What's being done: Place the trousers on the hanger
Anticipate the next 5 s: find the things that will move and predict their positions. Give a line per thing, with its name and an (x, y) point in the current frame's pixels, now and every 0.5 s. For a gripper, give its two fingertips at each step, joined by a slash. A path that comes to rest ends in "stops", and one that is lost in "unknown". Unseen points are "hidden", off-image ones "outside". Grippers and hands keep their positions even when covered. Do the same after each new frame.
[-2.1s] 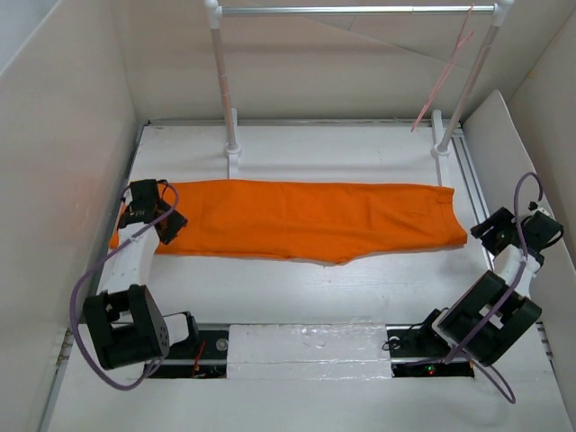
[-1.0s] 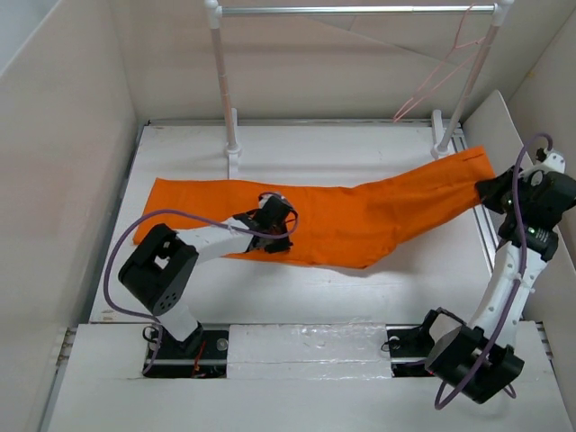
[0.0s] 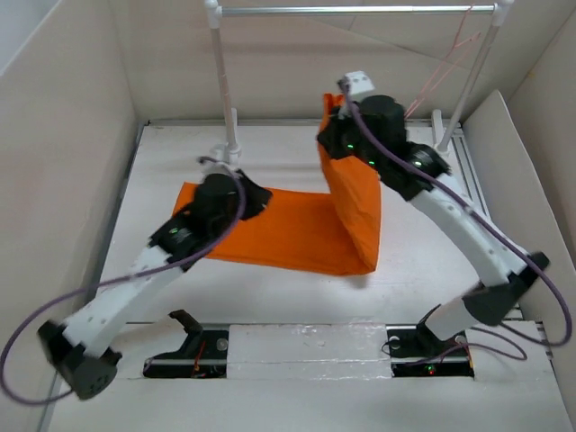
orange trousers: (299, 219) (261, 226) stops
pink wire hanger: (441, 72) (442, 73) (442, 74) (445, 74) (445, 74) (446, 74) (447, 75) (444, 74) (444, 77) (406, 139) (386, 170)
robot's left gripper: (269, 195)/(272, 194) (181, 196)/(201, 180) (207, 217)/(224, 206) (185, 242)/(192, 227) (212, 217)/(221, 208) (215, 186)/(226, 178) (290, 188)/(300, 187) (289, 206)/(303, 205) (296, 186)/(321, 183) (351, 131)/(377, 129) (368, 162)/(386, 162)
robot's right gripper: (318, 135)/(318, 135) (200, 229)/(218, 214) (307, 234)/(307, 234) (331, 267)/(332, 267) (339, 213)/(339, 213) (337, 158)/(338, 157) (436, 87)/(461, 84) (429, 93)/(433, 94) (433, 87)/(433, 87) (401, 156)/(401, 156) (377, 190)/(377, 190)

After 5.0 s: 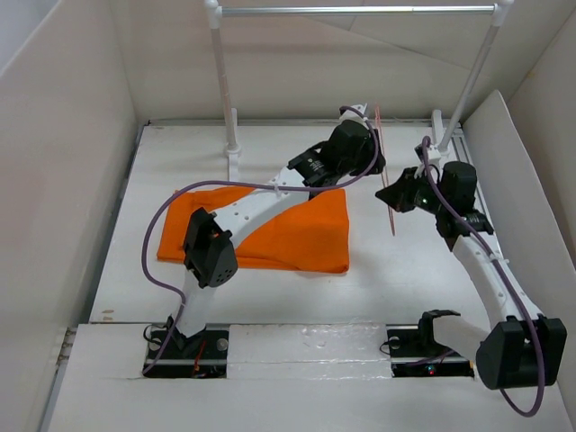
orange trousers: (259, 229) (259, 229) (259, 229) (261, 229) (273, 229) (299, 231) (301, 230) (306, 227) (302, 212) (292, 203) (335, 155)
pink wire hanger: (385, 171) (365, 216) (355, 242) (344, 241) (320, 231) (303, 231) (301, 226) (301, 210) (301, 188) (299, 172) (363, 106)
robot's left gripper: (369, 162)/(384, 161) (361, 192)/(364, 191) (345, 225)/(347, 224) (338, 225)/(340, 224) (304, 214)/(307, 213) (292, 218)/(295, 217) (296, 213)/(299, 213) (300, 191)/(303, 191) (299, 162)/(302, 162) (297, 148)/(306, 148) (257, 95)/(297, 90)
robot's right gripper: (376, 192)/(376, 192) (375, 221)/(391, 217) (356, 236)/(361, 234) (337, 243)/(338, 243) (357, 229)/(357, 229) (382, 237)/(382, 237) (381, 240)/(381, 240) (365, 202)/(384, 198) (287, 200)/(301, 192) (284, 183)/(284, 183) (354, 104)/(354, 104)

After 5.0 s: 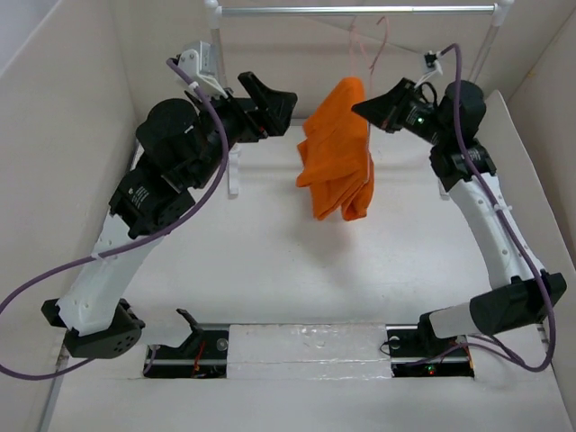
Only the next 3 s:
orange trousers: (338, 151) (403, 135) (402, 128) (417, 135) (428, 128) stops
pink wire hanger: (367, 101) (409, 87) (430, 86) (450, 85) (460, 77) stops
robot's left gripper: (257, 95)/(297, 90) (266, 159)/(303, 156) (266, 174)/(302, 171) (266, 179)/(301, 174) (258, 178)/(295, 171) (223, 155)/(252, 141) unknown
robot's right gripper: (354, 104)/(354, 104) (400, 76)/(400, 76) (423, 67)/(423, 67) (440, 71)/(440, 72) (456, 61)/(463, 78) (485, 63)/(511, 68) unknown

